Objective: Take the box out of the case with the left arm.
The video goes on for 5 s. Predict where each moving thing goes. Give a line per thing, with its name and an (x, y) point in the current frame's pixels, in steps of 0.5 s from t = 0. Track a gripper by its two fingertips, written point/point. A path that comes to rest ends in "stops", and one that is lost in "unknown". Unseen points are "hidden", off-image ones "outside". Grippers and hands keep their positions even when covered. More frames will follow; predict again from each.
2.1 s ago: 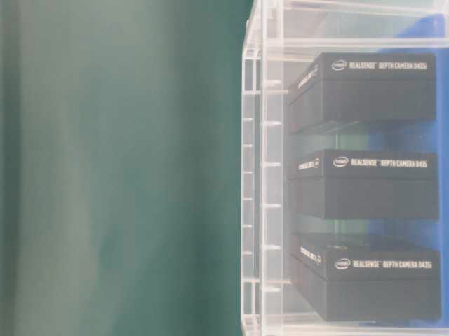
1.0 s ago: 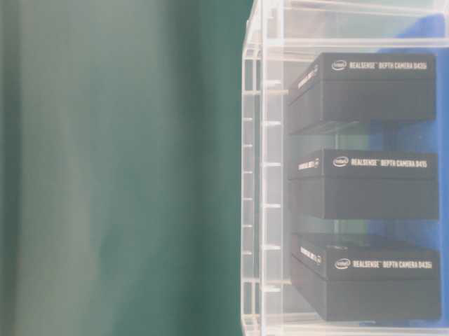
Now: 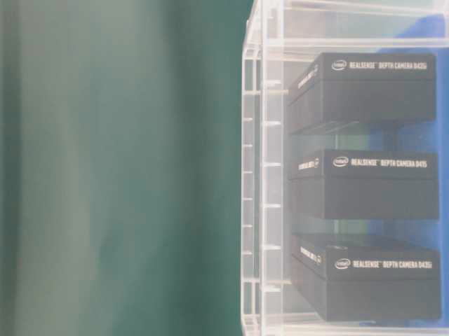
robot's left gripper: outside outside outside outside outside outside outside outside outside outside/(148, 313) (172, 293)/(165, 212)

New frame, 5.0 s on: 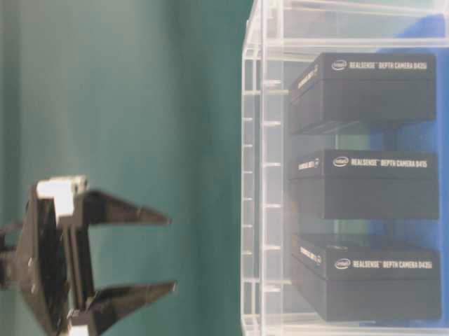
black RealSense D415 box: (363, 184) (363, 184) (363, 184) (363, 184) (363, 184) (363, 184) (363, 184) (363, 184) (363, 184) (363, 184) (363, 173)
robot's left gripper: (172, 292)/(165, 212) (190, 219)/(181, 139) (197, 212)/(189, 131) (197, 212)/(190, 131) (197, 212)/(189, 131) (203, 215)/(197, 134) (253, 219)/(250, 137) (296, 226)/(294, 144) (321, 227)/(316, 145) (328, 226)/(322, 145) (327, 199)/(319, 141)

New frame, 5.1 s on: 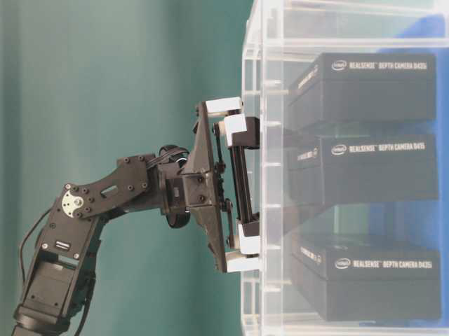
black RealSense D415 box: (363, 169) (311, 167) (259, 164) (207, 162) (152, 172) (130, 176) (131, 176) (131, 176) (131, 176) (130, 175) (103, 166)
robot's left gripper: (328, 198)/(320, 139) (328, 203)/(320, 145) (275, 196)/(268, 136) (189, 194)/(181, 135) (118, 207)/(108, 148) (118, 207)/(109, 148) (119, 207)/(110, 148) (119, 208)/(110, 148) (119, 208)/(110, 148) (120, 208)/(111, 146) (100, 210)/(90, 127)

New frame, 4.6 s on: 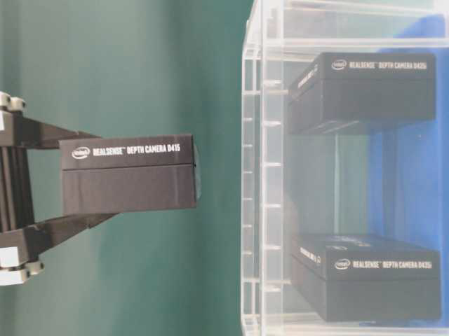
black RealSense D415 box: (130, 174) (96, 163) (65, 192) (77, 211) (241, 226) (355, 244) (424, 259) (428, 255) (428, 250) stops
robot's left gripper: (118, 207)/(109, 142) (92, 214)/(81, 125) (48, 256)/(32, 132) (72, 265)/(61, 143) (178, 269)/(169, 151) (333, 281)/(324, 166) outside/(448, 190) outside outside outside (326, 304)/(306, 147)

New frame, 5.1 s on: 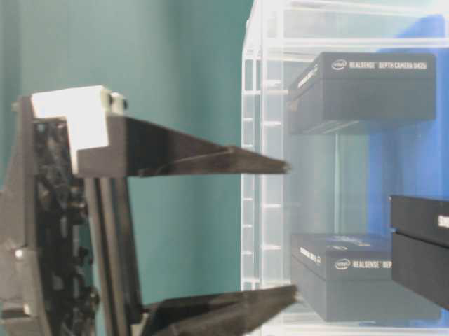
robot's left gripper: (297, 303)/(279, 150) (259, 318)/(240, 168) outside outside outside outside outside outside outside outside/(186, 282) (205, 295)/(197, 214)

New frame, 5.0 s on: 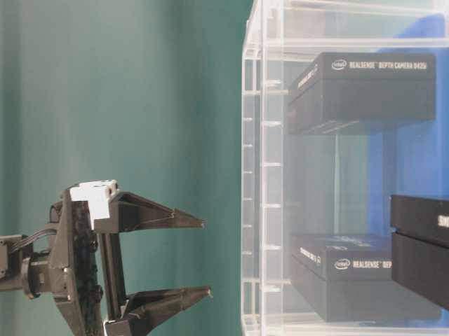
black RealSense D435i box: (364, 277) (364, 277) (364, 277) (364, 277) (364, 277) (364, 277) (364, 276) (364, 276) (357, 278) (342, 280) (326, 282)
robot's left gripper: (205, 295)/(197, 214) (207, 296)/(200, 214) (209, 298)/(202, 216) (211, 299)/(205, 217) (242, 311)/(239, 228) (281, 310)/(275, 228) (306, 305)/(298, 223) (323, 307)/(314, 225) (324, 297)/(318, 235) (323, 297)/(317, 236) (301, 306)/(296, 244)

